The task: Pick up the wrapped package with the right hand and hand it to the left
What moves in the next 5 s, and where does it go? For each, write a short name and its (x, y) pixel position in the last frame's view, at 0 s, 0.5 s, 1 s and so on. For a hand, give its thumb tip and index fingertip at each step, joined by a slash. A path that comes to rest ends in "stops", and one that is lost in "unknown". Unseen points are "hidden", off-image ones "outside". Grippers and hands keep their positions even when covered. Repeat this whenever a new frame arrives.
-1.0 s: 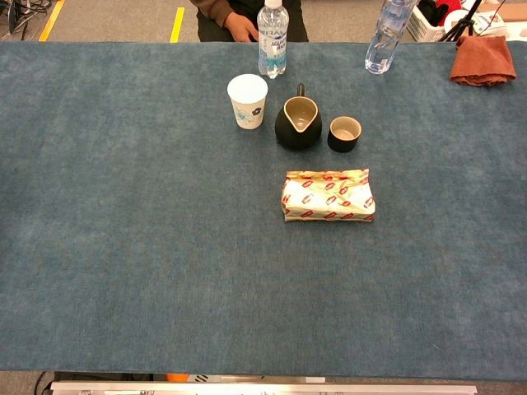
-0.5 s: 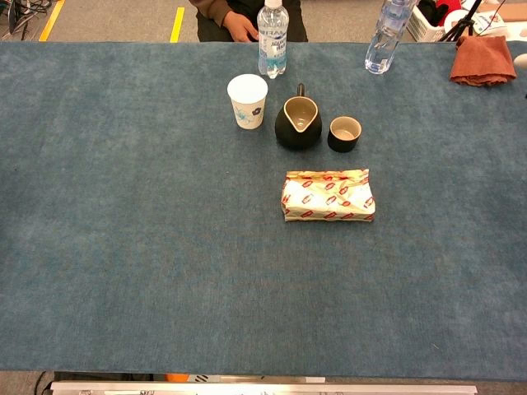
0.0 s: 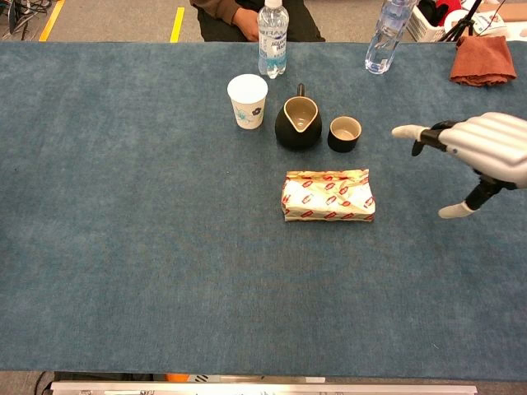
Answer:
gold and red wrapped package: (328, 196) (328, 196) (328, 196) (326, 194) (315, 179) (303, 144) (245, 124) (186, 118) (178, 118) (169, 115) (157, 113)
left robot hand: outside outside outside outside outside (1, 154)/(18, 95) (73, 137)/(95, 79) (93, 112)/(105, 52) (85, 123)/(94, 61) (83, 128)/(89, 62) (92, 130)/(98, 63)
right robot hand: (441, 214)/(393, 132) (378, 218)/(334, 148) (357, 224)/(316, 156) (351, 219)/(315, 163) (338, 188)/(316, 159) (329, 150)/(306, 118) (275, 129)/(249, 96) (218, 127)/(194, 90) (208, 127)/(188, 90) (196, 126)/(179, 89) (183, 125)/(168, 88)

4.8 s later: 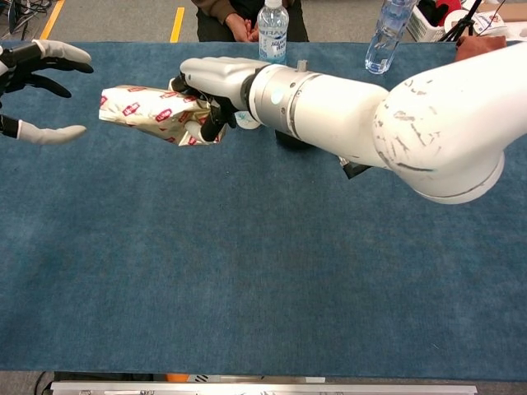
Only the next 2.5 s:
gold and red wrapped package: (161, 114) (152, 112) (154, 116) (149, 118) (136, 109) (111, 102)
left robot hand: (85, 129)/(91, 61) (104, 130)/(110, 65) (115, 128)/(117, 88) (115, 123)/(114, 92) (102, 112)/(96, 85) (77, 105)/(69, 78)
right robot hand: (188, 125)/(171, 89) (177, 124)/(162, 87) (177, 126)/(162, 89) (173, 128)/(159, 91) (173, 128)/(150, 82) (206, 113)/(169, 55)

